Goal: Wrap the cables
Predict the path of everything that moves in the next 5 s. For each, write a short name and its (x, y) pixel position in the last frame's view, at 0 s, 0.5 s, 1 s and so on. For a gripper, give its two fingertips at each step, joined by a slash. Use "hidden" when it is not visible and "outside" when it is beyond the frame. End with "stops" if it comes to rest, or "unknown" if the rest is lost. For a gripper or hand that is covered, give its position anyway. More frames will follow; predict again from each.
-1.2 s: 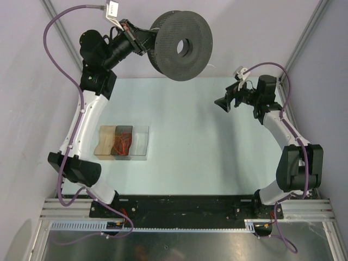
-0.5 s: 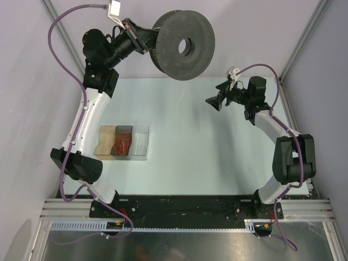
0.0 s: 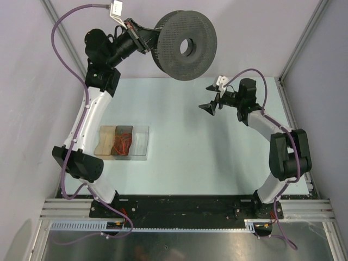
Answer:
dark grey perforated spool: (184, 45) (187, 46) (178, 52) (173, 78) (176, 110) (177, 96) (175, 82) (177, 83) (181, 89) (184, 86) (186, 85)
thin white cable: (177, 59) (178, 60) (176, 71) (176, 90) (177, 100) (186, 88) (184, 82) (176, 87) (171, 90) (172, 89) (174, 88)
robot's left gripper: (166, 32)/(166, 32) (169, 33)/(169, 33) (163, 32)/(163, 32) (165, 65)/(165, 65) (172, 97)/(172, 97) (176, 93)/(176, 93) (161, 68)/(161, 68) (159, 77)/(159, 77) (165, 85)/(165, 85) (168, 85)/(168, 85) (171, 85)/(171, 85)
robot's right gripper: (199, 106)/(205, 89) (189, 116)/(190, 104) (195, 123)/(195, 123) (192, 122)/(192, 122) (195, 93)/(195, 93) (226, 78)/(226, 78) (214, 103)/(214, 103) (186, 111)/(186, 111) (171, 100)/(171, 100) (170, 96)/(170, 96) (176, 94)/(176, 94)

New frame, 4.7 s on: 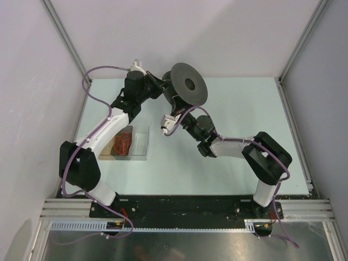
robot's left gripper: (170, 84)/(170, 84) (173, 87)/(173, 87) (173, 86)/(173, 86) (180, 94)/(180, 94) (183, 95)/(183, 95) (183, 97)/(184, 95) (178, 100)/(182, 94) (176, 100)/(180, 92) (174, 97)/(180, 89) (165, 80)/(178, 75) (139, 81)/(155, 85)
robot's right gripper: (173, 95)/(173, 95) (176, 93)/(176, 93) (176, 91)/(176, 91) (183, 90)/(183, 90) (184, 89)/(184, 89) (184, 87)/(184, 87) (187, 88)/(187, 88) (191, 97)/(191, 94) (193, 102)/(194, 98) (204, 92)/(208, 80) (223, 88)/(238, 73)

